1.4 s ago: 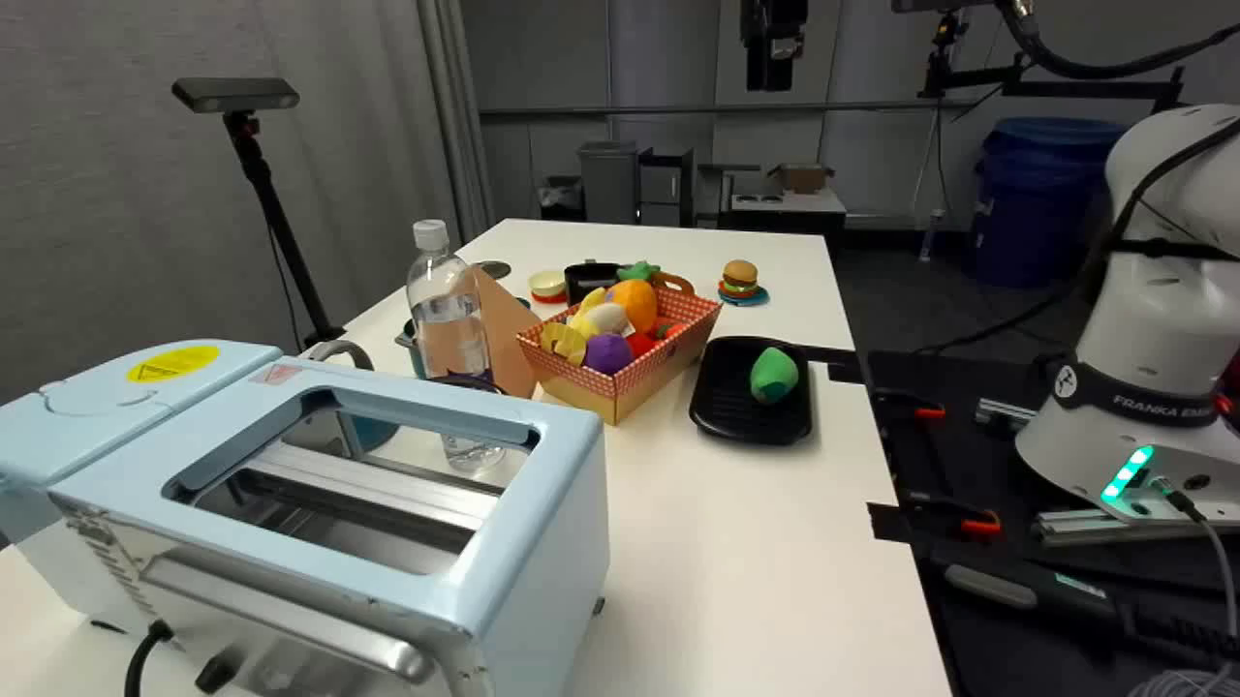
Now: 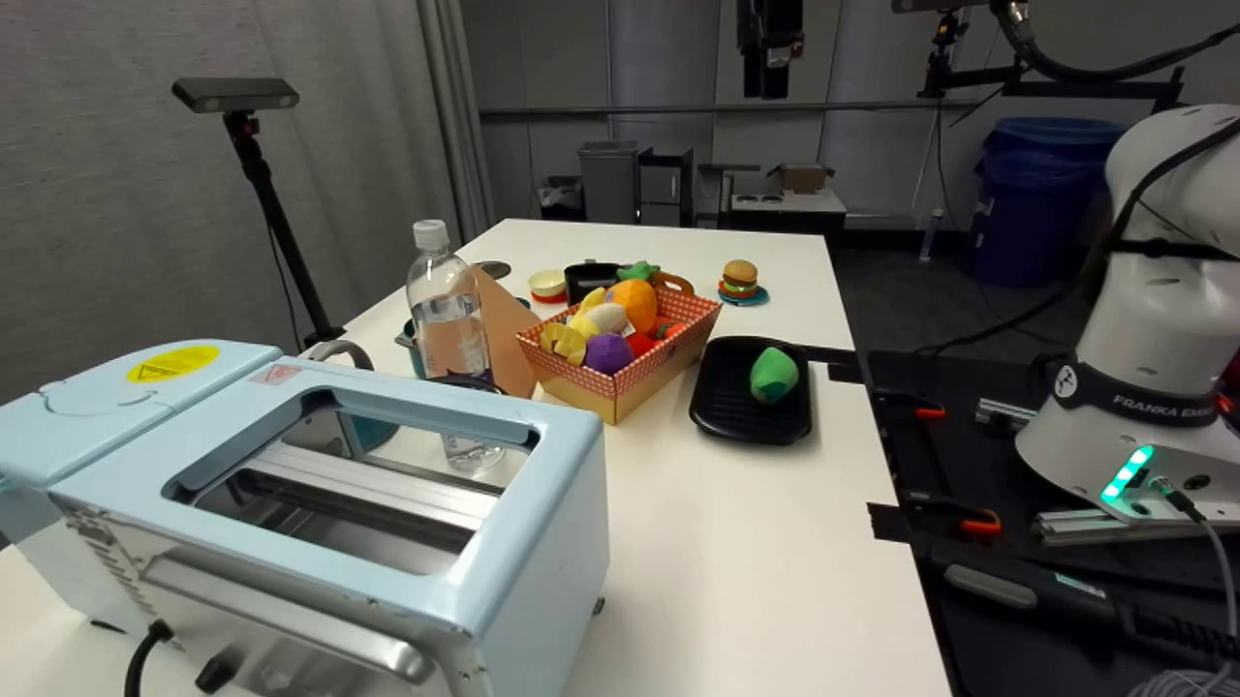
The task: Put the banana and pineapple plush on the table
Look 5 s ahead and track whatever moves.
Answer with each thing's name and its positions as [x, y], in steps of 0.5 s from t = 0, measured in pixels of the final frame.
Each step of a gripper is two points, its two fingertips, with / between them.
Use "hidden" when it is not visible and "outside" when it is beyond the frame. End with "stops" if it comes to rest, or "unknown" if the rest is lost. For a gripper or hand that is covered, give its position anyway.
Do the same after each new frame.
gripper: [755, 94]/[773, 98] [755, 94]/[773, 98] [771, 75]/[787, 75] [770, 77]/[780, 75] [735, 109]/[736, 116] [703, 150]/[701, 163] [668, 176]/[662, 194] [648, 199]/[640, 219] [624, 220]/[616, 242] [598, 241]/[591, 265] [591, 259]/[584, 286]

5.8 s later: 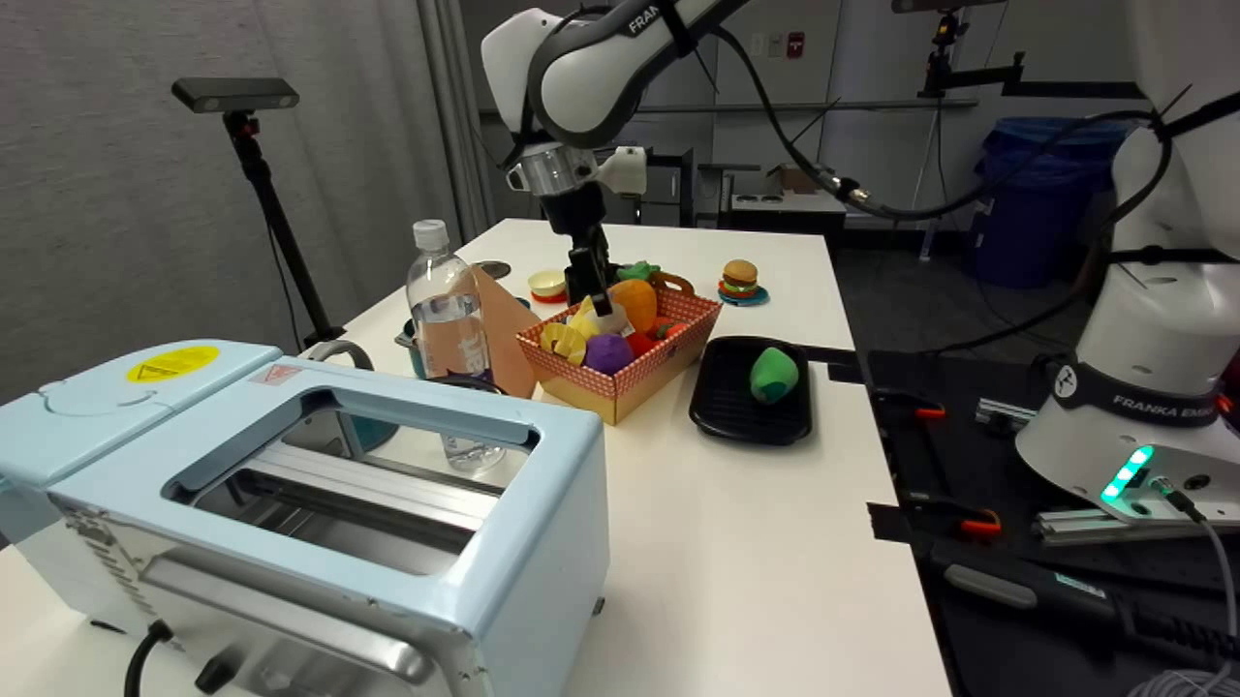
yellow banana plush: [593, 319] [593, 320] [593, 321] [593, 322] [593, 323] [590, 318] [575, 280] [571, 212] [580, 184] [587, 167] [593, 154]
orange pineapple plush: [634, 300] [634, 300] [634, 300] [634, 300] [634, 301] [633, 301] [629, 287] [624, 246] [636, 224] [642, 213] [646, 204]
gripper: [608, 281]/[606, 310] [618, 293]/[619, 321] [607, 286]/[613, 315] [604, 294]/[611, 324] [607, 310]/[612, 328] [610, 319]/[611, 323] [595, 269]/[595, 272] [598, 210]/[598, 212] [611, 183]/[610, 185] [617, 168]/[615, 169] [623, 159]/[620, 160]

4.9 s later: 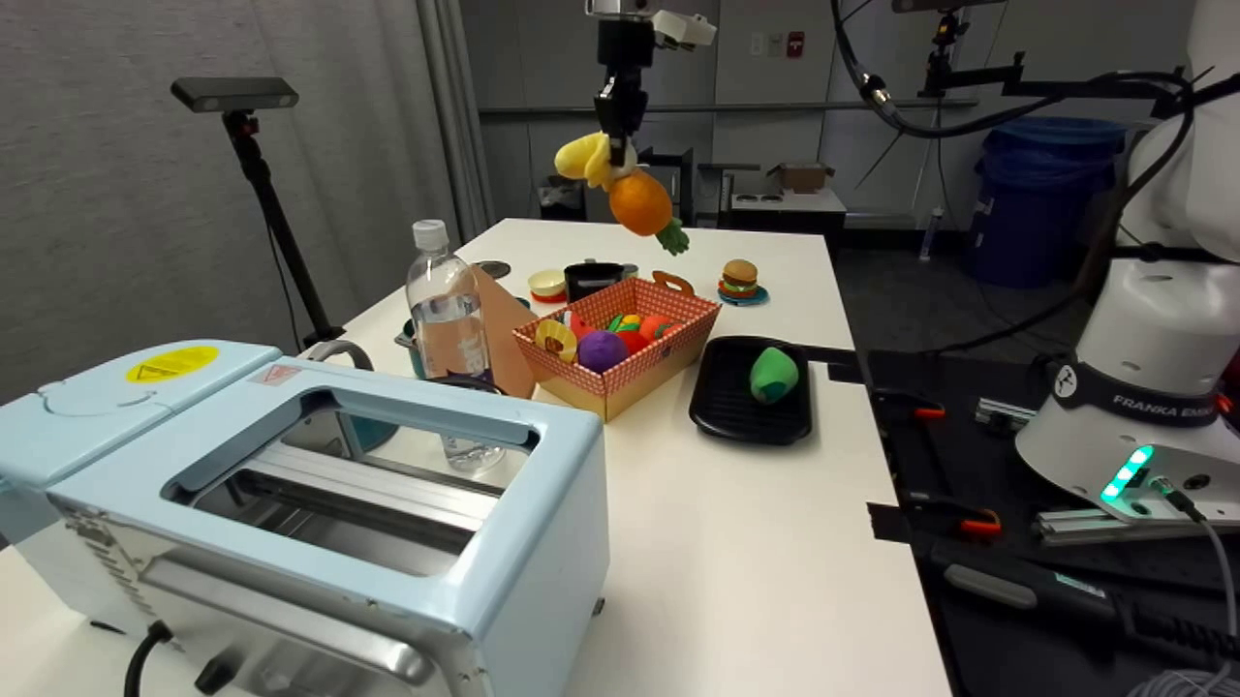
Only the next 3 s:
yellow banana plush: [591, 157] [598, 147] [609, 135] [620, 151] [632, 252] [659, 268] [668, 273]
orange pineapple plush: [645, 207] [650, 197] [657, 188] [668, 201] [693, 285] [702, 285] [703, 285]
gripper: [621, 162]/[619, 163] [628, 151]/[625, 151] [638, 138]/[634, 138] [647, 134]/[637, 135] [655, 134]/[626, 135] stops

